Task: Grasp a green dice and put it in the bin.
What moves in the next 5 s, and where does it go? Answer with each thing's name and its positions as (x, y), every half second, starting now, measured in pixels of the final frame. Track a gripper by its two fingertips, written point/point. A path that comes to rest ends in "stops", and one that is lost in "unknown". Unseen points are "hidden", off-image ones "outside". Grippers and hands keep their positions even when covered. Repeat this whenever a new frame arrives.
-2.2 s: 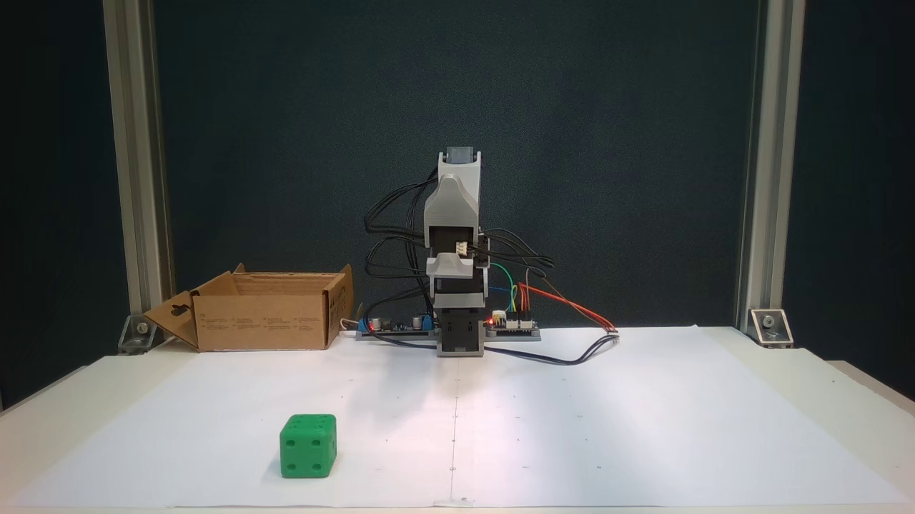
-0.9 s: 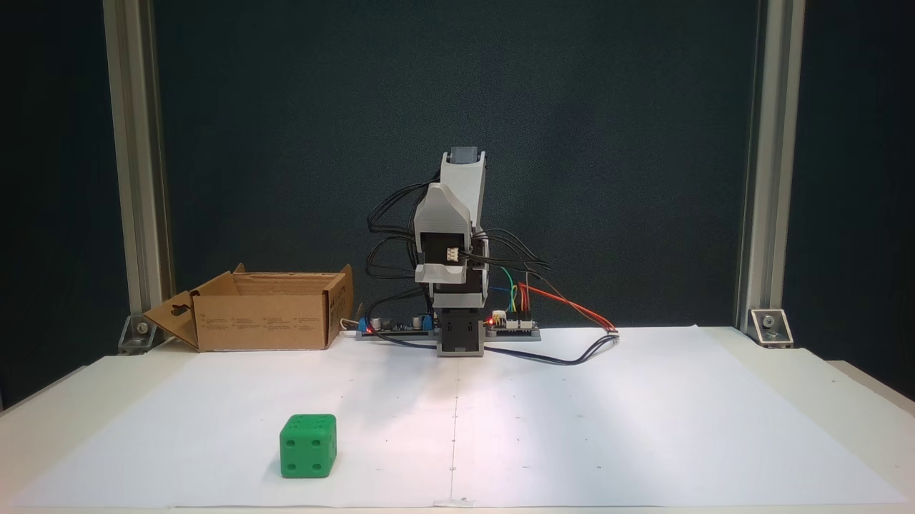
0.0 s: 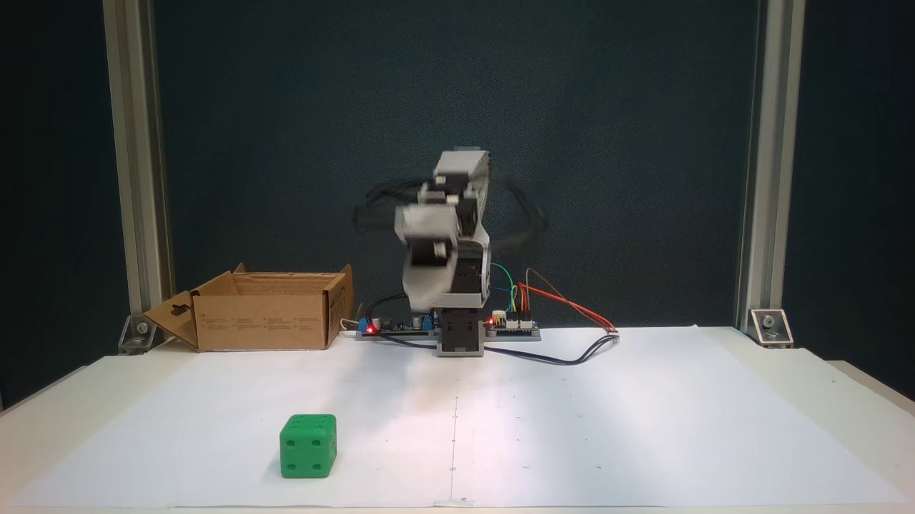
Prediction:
gripper: (426, 177)/(425, 246) (374, 188)/(388, 244) (314, 222)/(348, 251) (288, 217)/(310, 247) (279, 286)/(299, 302) (287, 347)/(304, 351) (271, 386)/(291, 384) (258, 394)/(281, 392) (264, 416)/(285, 411) (263, 450)/(284, 441) (252, 481)/(276, 465)

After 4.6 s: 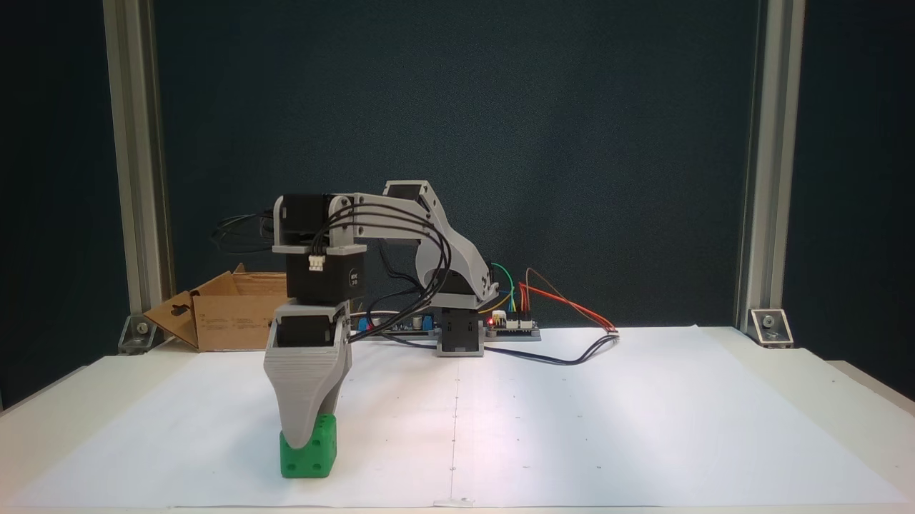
green dice: (307, 445) (307, 445) (308, 444) (311, 409) (341, 301) (311, 232) (277, 246) hidden hidden hidden hidden
gripper: (260, 462)/(282, 450) (253, 490)/(277, 472) (254, 501)/(276, 484) (253, 504)/(266, 495) (292, 337)/(301, 342) (249, 226)/(265, 240) (209, 205)/(229, 217) (218, 274)/(238, 282) (190, 219)/(228, 241) (195, 113)/(232, 171) (480, 153)/(474, 216)

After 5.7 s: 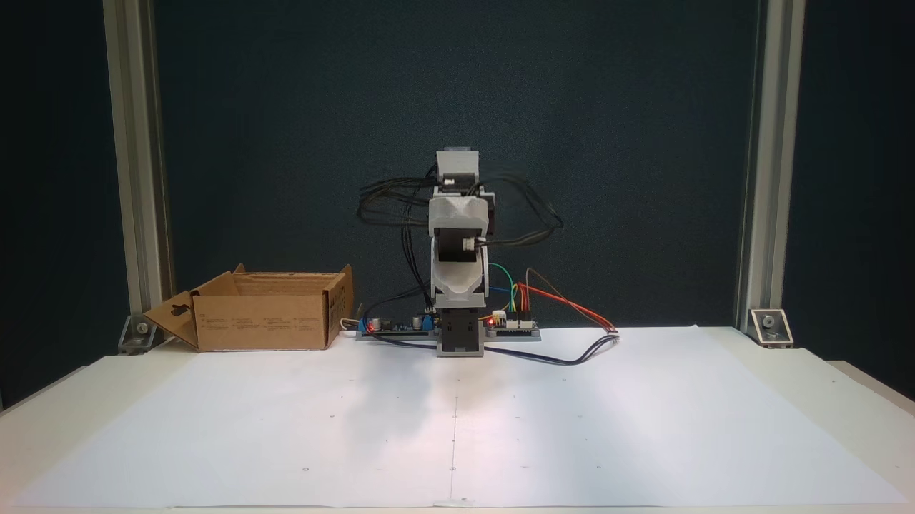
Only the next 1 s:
gripper: (473, 152)/(470, 222) (470, 171)/(468, 235) (463, 149)/(459, 200)

